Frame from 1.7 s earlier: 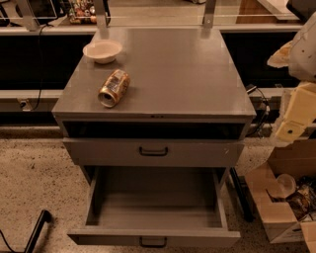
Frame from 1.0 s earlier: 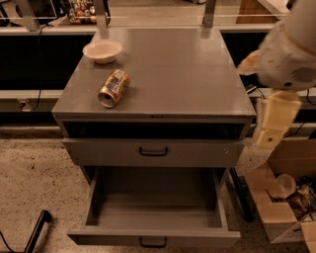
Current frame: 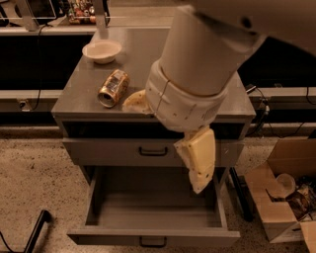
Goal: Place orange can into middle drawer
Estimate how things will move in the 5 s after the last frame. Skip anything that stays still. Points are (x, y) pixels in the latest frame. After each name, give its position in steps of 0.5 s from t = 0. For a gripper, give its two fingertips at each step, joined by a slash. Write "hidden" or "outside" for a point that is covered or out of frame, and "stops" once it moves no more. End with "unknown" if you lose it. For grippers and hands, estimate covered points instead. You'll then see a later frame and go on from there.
orange can: (114, 88) (114, 88) (114, 88) (114, 88) (114, 88) (114, 88) (114, 88) (115, 89) (118, 92) (127, 93) (135, 94)
robot gripper: (123, 107)/(197, 193) (121, 89)/(195, 155) (120, 72)/(192, 117) (111, 67)/(178, 92) (92, 69)/(156, 87) (84, 74)/(144, 90) (92, 80)/(136, 92) (103, 85)/(133, 94) (106, 87)/(133, 97) (116, 87)/(142, 102) (127, 87)/(150, 107)

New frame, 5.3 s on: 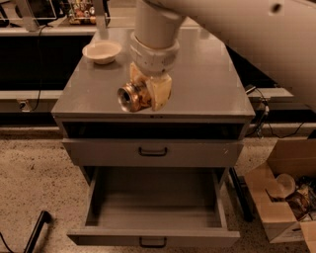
orange can: (141, 94) (177, 133) (189, 153) (188, 164) (184, 171) (196, 176) (209, 181) (203, 183) (197, 188) (193, 192) (193, 196)
robot gripper: (134, 87)/(156, 110) (174, 127)/(190, 150) (186, 147)/(198, 171) (185, 157)/(195, 181) (180, 161)/(184, 188) (192, 163)/(191, 192) (203, 168)/(202, 196) (199, 171)/(195, 198) (195, 177)/(189, 202) (193, 182)/(185, 206) (193, 187)/(185, 209)

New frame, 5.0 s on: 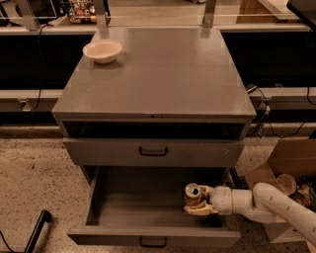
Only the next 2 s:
orange can: (193, 196) (196, 200) (197, 201) (195, 202) (197, 208)
robot gripper: (193, 187)/(185, 209) (196, 191)/(187, 212) (197, 193)/(188, 213) (196, 189)/(188, 217) (195, 182)/(192, 229)

